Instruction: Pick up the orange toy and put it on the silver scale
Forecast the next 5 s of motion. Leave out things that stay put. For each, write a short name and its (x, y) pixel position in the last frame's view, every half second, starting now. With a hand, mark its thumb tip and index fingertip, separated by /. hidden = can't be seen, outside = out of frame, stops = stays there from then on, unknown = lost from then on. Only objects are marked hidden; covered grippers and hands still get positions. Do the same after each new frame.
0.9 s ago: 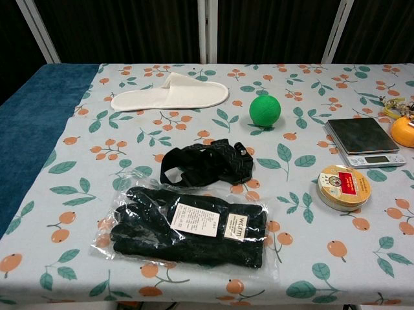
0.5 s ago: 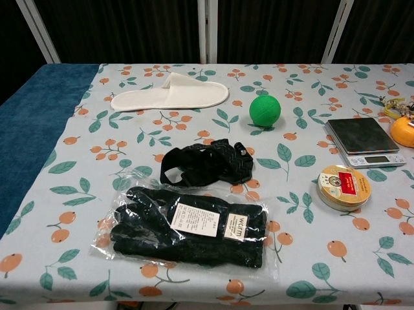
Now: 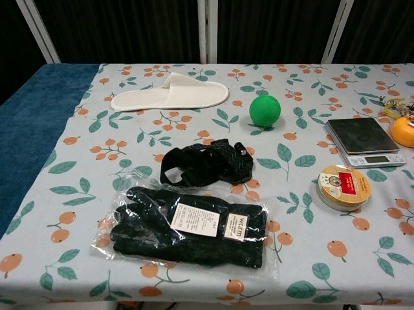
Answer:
orange toy with keychain: (406, 129) (406, 129) (406, 129) (406, 129) (406, 129) (406, 129) (406, 129) (409, 126) (398, 112) (382, 115) (375, 126)
five-fingered robot hand: outside (409, 162)/(379, 151) (390, 159)/(357, 157) (389, 159)/(356, 159) (399, 149)/(373, 130) (413, 133)/(403, 87) (413, 142)/(400, 102) (413, 144)/(400, 113) (399, 133)/(382, 102) (381, 136)/(362, 105) (380, 145)/(357, 107)

